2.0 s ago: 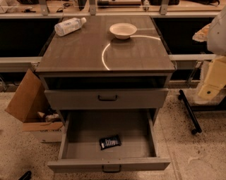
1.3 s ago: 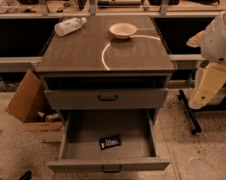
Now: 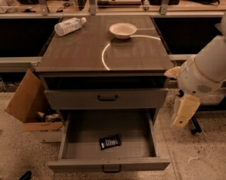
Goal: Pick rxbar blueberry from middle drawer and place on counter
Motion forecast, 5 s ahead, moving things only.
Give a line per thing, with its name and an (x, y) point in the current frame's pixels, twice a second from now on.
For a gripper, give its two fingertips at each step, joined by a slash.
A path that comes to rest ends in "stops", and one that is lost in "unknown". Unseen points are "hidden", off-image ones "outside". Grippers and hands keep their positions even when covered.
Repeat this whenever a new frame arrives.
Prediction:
robot gripper: (165, 74)/(173, 127) (151, 97)/(160, 147) (145, 105)/(154, 154) (141, 107)/(151, 155) (132, 111)/(144, 157) (125, 115)/(134, 159) (121, 118)/(130, 161) (119, 120)/(126, 160) (117, 121)/(122, 159) (117, 120)/(121, 157) (117, 119)/(121, 155)

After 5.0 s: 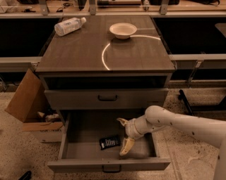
dark blue rxbar: (110, 142) (110, 142) (110, 142) (110, 142) (110, 142) (110, 142) (110, 142) (111, 142) (112, 140) (114, 138) (120, 136)
robot gripper: (117, 119)/(121, 155) (114, 118)/(119, 153) (112, 119)/(117, 152) (110, 121)/(115, 153) (108, 123)/(113, 155) (107, 126)/(112, 156) (108, 128)/(113, 156) (109, 132)/(113, 153) (111, 131)/(114, 148) (113, 131)/(115, 144) (119, 129)/(121, 141)

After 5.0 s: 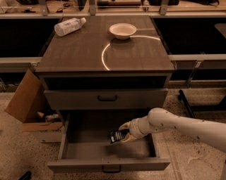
dark blue rxbar: (120, 136) (121, 135) (125, 133) (131, 129) (135, 126) (137, 121) (143, 109) (144, 102) (148, 86) (150, 69) (146, 61)
robot gripper: (119, 129)/(121, 141) (120, 128)/(122, 141) (123, 127)/(125, 140) (129, 122)/(131, 136) (133, 119)/(134, 133) (135, 113)/(137, 128) (142, 100)/(144, 117) (143, 94)/(144, 110) (148, 78)/(147, 94) (151, 62)/(149, 78) (148, 54)/(145, 69)

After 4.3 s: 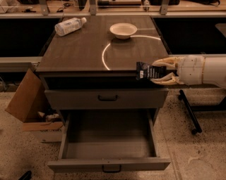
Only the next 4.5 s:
dark blue rxbar: (151, 72) (148, 64) (144, 55) (140, 50) (138, 49) (135, 49) (133, 51) (132, 54) stops
robot gripper: (152, 64)/(151, 81) (149, 57)/(147, 72) (146, 49)/(143, 64) (142, 43)/(139, 58) (140, 43)/(136, 56) (137, 42)/(133, 53) (139, 38)/(131, 55) (143, 33)/(130, 58) (149, 25)/(133, 56) (154, 19)/(137, 52)

